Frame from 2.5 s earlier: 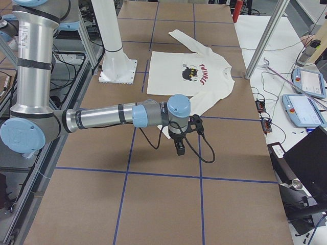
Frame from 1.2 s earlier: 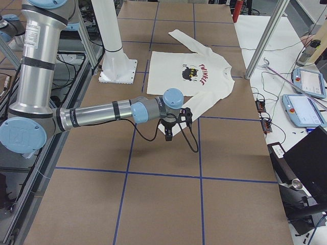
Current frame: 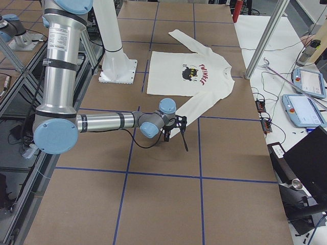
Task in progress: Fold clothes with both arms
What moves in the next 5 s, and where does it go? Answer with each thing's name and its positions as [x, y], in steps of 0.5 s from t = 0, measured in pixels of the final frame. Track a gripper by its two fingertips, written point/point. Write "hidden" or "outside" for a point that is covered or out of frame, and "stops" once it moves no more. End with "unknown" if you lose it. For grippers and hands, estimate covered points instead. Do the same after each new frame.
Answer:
white long-sleeved shirt: [191, 77] [191, 77] [191, 77] [191, 75] [191, 74] [191, 72] [190, 72] stops
robot's left gripper: outside outside outside outside outside outside outside [179, 11]/[177, 15] [179, 24]/[178, 29] [176, 29]/[176, 32] [176, 31]/[176, 32]
robot's right gripper: [169, 128]/[167, 140] [171, 129]/[169, 139] [169, 134]/[168, 139] [169, 127]/[169, 127] [184, 87]/[184, 87] [190, 48]/[190, 49] [188, 38]/[187, 42] [189, 38]/[185, 48] [188, 57]/[184, 68] [188, 61]/[183, 73] [188, 62]/[183, 73]

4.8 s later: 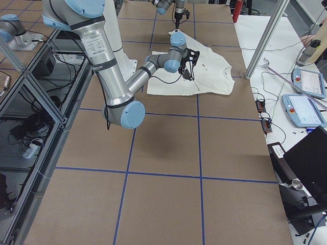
robot's left gripper: [176, 30]/[176, 32] [177, 31]/[177, 31] [182, 38]/[182, 38] [188, 67]/[188, 67] [186, 78]/[187, 79] [187, 56]/[189, 58] [186, 48]/[188, 50] [186, 49]/[187, 51] [186, 49]/[187, 51] [186, 49]/[187, 51] [177, 52]/[179, 54]
robot's right gripper: [188, 61]/[183, 73] [188, 61]/[184, 73] [187, 71]/[183, 83] [186, 92]/[185, 106] [185, 98]/[184, 112] [177, 88]/[175, 101] [160, 80]/[155, 90] [152, 83]/[147, 92] [150, 90]/[148, 94] [149, 94]/[148, 94] [149, 90]/[149, 90]

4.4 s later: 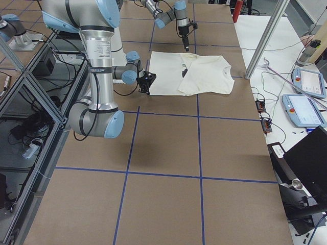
white long-sleeved shirt: [189, 74] [189, 74] [189, 74] [190, 74] [190, 74] [190, 74] [190, 74] [189, 74] [185, 74] stops
robot's left gripper: [186, 49]/[187, 51] [181, 51]/[183, 53] [163, 52]/[166, 56] [155, 53]/[157, 57] [154, 52]/[156, 56] [152, 50]/[154, 54] [151, 51]/[152, 54] [151, 52]/[152, 53] [151, 52]/[151, 52] [145, 48]/[145, 48] [145, 43]/[145, 43]
robot's right gripper: [149, 94]/[148, 95] [149, 91]/[148, 91] [148, 89]/[148, 89] [148, 89]/[148, 89] [148, 89]/[148, 89] [148, 90]/[148, 90] [148, 90]/[148, 90] [148, 91]/[148, 91] [148, 92]/[148, 92] [141, 87]/[141, 87] [142, 81]/[142, 81]

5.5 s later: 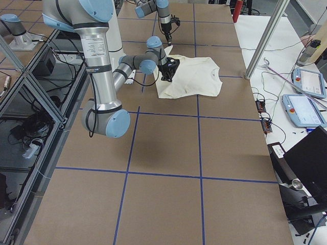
white long-sleeved shirt: [188, 76] [195, 76] [198, 76] [200, 76] [201, 77] [201, 77] [201, 77] [201, 77] [201, 77] [197, 79] [193, 82]
robot's left gripper: [170, 46]/[170, 46] [193, 50]/[193, 50] [206, 50]/[206, 51] [209, 50]/[209, 50] [208, 48]/[210, 50] [207, 48]/[208, 49] stops
robot's right gripper: [171, 82]/[171, 82] [201, 91]/[201, 91] [215, 93]/[215, 93] [218, 93]/[218, 94] [211, 85]/[209, 90] [194, 80]/[190, 87] [185, 84]/[180, 92] [187, 91]/[181, 98] [185, 92]/[180, 99] [182, 96]/[180, 98] [175, 95]/[175, 95]

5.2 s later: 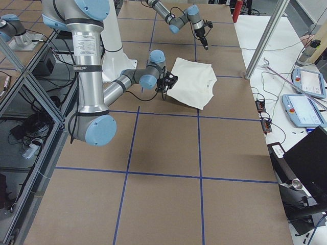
white long-sleeved shirt: [192, 83] [165, 90] [148, 94] [148, 94] [148, 94] [148, 94] [159, 90] [173, 85] [186, 80] [187, 80] [189, 80]
robot's left gripper: [206, 48]/[207, 50] [203, 50]/[204, 52] [189, 53]/[191, 53] [168, 61]/[171, 62] [161, 67]/[164, 68] [162, 68]/[165, 69] [165, 69]/[166, 69] [180, 63]/[180, 63] [209, 60]/[209, 60] [210, 54]/[212, 54] [203, 50]/[206, 50]
robot's right gripper: [163, 92]/[163, 92] [126, 78]/[126, 78] [127, 75]/[122, 80] [160, 72]/[152, 82] [170, 76]/[162, 87] [170, 78]/[163, 88] [170, 77]/[163, 88] [172, 75]/[165, 86] [174, 67]/[168, 78] [173, 67]/[167, 78] [169, 77]/[164, 86]

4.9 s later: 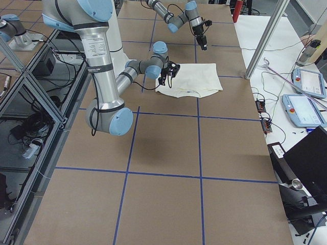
robot's left gripper: [204, 50]/[206, 50] [202, 51]/[204, 51] [201, 52]/[204, 52] [201, 52]/[203, 52] [201, 52]/[203, 52] [201, 52]/[203, 52] [188, 51]/[191, 51] [162, 60]/[165, 61] [158, 63]/[161, 64] [158, 64]/[159, 65] [158, 62]/[158, 62]
robot's right gripper: [169, 75]/[164, 85] [165, 84]/[161, 91] [164, 87]/[160, 93] [163, 89]/[159, 94] [162, 90]/[159, 94] [160, 91]/[160, 91] [160, 86]/[160, 86] stops

